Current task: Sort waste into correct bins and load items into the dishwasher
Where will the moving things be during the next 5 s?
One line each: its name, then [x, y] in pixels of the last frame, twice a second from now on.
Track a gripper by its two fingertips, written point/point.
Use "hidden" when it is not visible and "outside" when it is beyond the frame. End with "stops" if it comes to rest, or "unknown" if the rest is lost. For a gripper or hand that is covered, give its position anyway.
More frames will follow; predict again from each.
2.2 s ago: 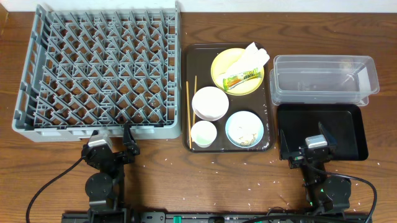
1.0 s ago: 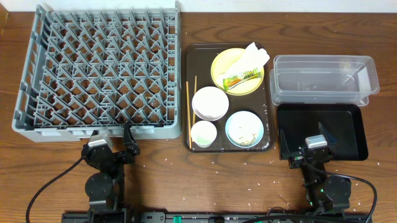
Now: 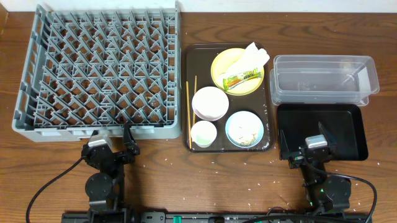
robot's right gripper: [283, 131]/[317, 124] [283, 131]/[317, 124] [283, 131]/[317, 124] [283, 131]/[317, 124] [283, 131]/[317, 124] [285, 128]/[320, 122] [290, 122]/[327, 117] [287, 74]/[324, 64] [239, 41]/[271, 37] [218, 49]/[245, 50] [224, 64]/[246, 77]

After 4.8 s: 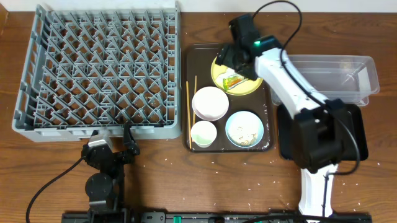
green snack wrapper: [242, 79] [239, 78] [239, 79] [281, 73] [314, 71] [312, 79] [311, 94] hidden hidden hidden [311, 94]
white paper napkin: [247, 64] [244, 64] [243, 65] [285, 63] [318, 64] [315, 74] [321, 84] hidden [321, 84] stops
robot's right gripper: [222, 59]/[246, 70] [227, 69]/[245, 80] [237, 76]/[237, 76] [282, 41]/[282, 41] [322, 67]/[322, 67] [316, 68]/[321, 85] [297, 52]/[318, 70] [247, 86]/[279, 90] [235, 98]/[267, 97] [230, 113]/[259, 111] [229, 117]/[257, 116]

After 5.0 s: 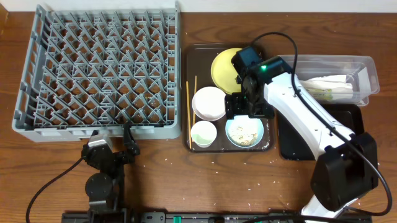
light blue bowl: [244, 129] [244, 129] [244, 129] [246, 130] [250, 131] [251, 131] [251, 131] [249, 130] [249, 128] [272, 116] [296, 122]
rice and food scraps: [244, 132] [244, 132] [244, 132] [246, 133] [249, 134] [251, 134] [251, 134] [249, 133] [249, 131] [272, 120] [298, 127]
robot's right gripper: [229, 117]/[257, 116] [228, 116]/[254, 116] [223, 121]/[241, 121] [226, 131]/[233, 131] [231, 132]/[237, 132] [227, 134]/[234, 133] [225, 135]/[235, 133] [231, 135]/[231, 135] [233, 135]/[233, 135] [256, 110]/[256, 110] [285, 117]/[285, 117]

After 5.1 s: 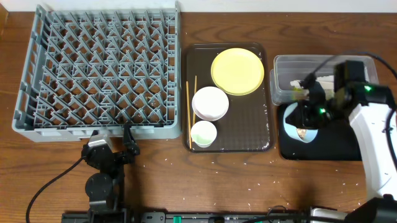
light blue bowl: [301, 123] [307, 131] [316, 123] [329, 112] [336, 111] [338, 111] [317, 109] [277, 114] [253, 119] [251, 123] [249, 123]
rice and food scraps: [303, 129] [311, 138] [320, 139] [320, 138] [321, 137] stops
robot's right gripper: [287, 120]/[287, 120] [298, 128]/[298, 128] [311, 122]/[311, 122] [326, 112]/[326, 112] [337, 107]/[337, 107] [344, 107]/[344, 107] [313, 104]/[313, 104] [250, 109]/[250, 109] [237, 123]/[237, 123] [235, 127]/[236, 127] [226, 125]/[241, 123]

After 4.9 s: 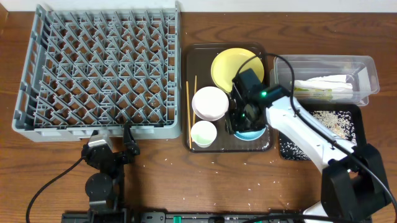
small white cup: [203, 134] [203, 134] [203, 133] [203, 131] [203, 132] [210, 117] [214, 109] [215, 105] [219, 92] [217, 73] [204, 69]
robot's left gripper: [98, 131]/[126, 125] [98, 131]/[126, 125] [98, 131]/[126, 125] [98, 131]/[126, 125] [98, 131]/[126, 125] [98, 131]/[126, 125] [101, 130]/[130, 125] [115, 125]/[142, 124] [142, 90]/[164, 91] [167, 93]/[172, 76] [176, 95]/[177, 79]
robot's right gripper: [227, 130]/[242, 128] [216, 101]/[231, 99] [211, 127]/[217, 125] [210, 129]/[215, 128] [213, 131]/[213, 131] [220, 118]/[220, 118] [228, 108]/[228, 108] [226, 106]/[226, 106] [232, 94]/[232, 94] [233, 72]/[233, 72] [206, 70]/[206, 70]

